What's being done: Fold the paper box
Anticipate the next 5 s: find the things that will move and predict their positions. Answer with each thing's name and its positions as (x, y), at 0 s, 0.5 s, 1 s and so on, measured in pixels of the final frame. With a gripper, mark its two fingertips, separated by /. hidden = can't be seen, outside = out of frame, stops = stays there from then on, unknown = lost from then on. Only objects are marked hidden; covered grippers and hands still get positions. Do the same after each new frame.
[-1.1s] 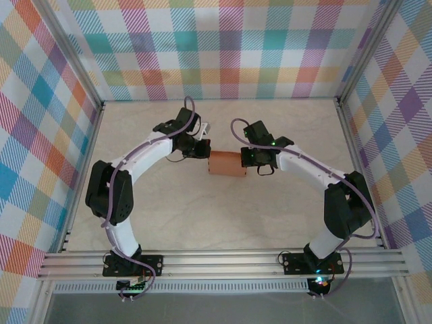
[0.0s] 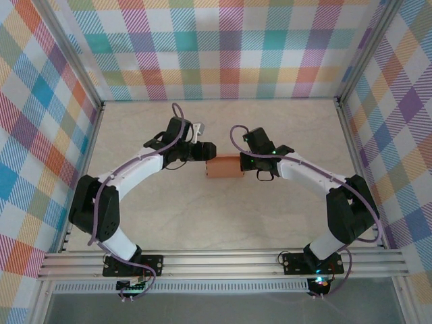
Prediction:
robot's right gripper: (245, 160)/(245, 160) (244, 160)/(247, 160) (236, 159)/(251, 157) (239, 152)/(252, 156) (240, 158)/(248, 160) (243, 157)/(247, 159) (243, 158)/(250, 159) (240, 160)/(252, 146) (245, 171)/(250, 158) (247, 169)/(249, 161) (246, 171)/(248, 163)

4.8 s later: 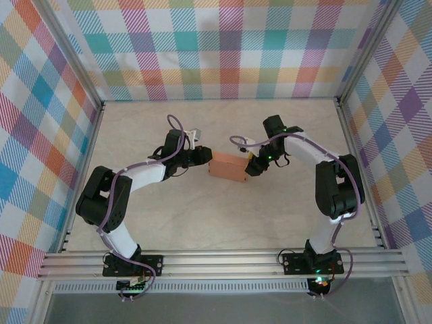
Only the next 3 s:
orange paper box: (228, 167) (229, 168) (228, 151) (213, 147) (214, 149) (216, 151) (217, 152)
robot's left gripper: (210, 156)/(213, 156) (206, 159)/(214, 158) (185, 153)/(202, 151) (172, 159)/(191, 156) (166, 158)/(187, 156) (136, 161)/(161, 159) (139, 163)/(161, 162)
robot's right gripper: (245, 171)/(248, 163) (247, 170)/(249, 163) (245, 159)/(248, 151) (230, 155)/(233, 146) (231, 169)/(240, 147) (269, 153)/(291, 146) (281, 160)/(303, 158)

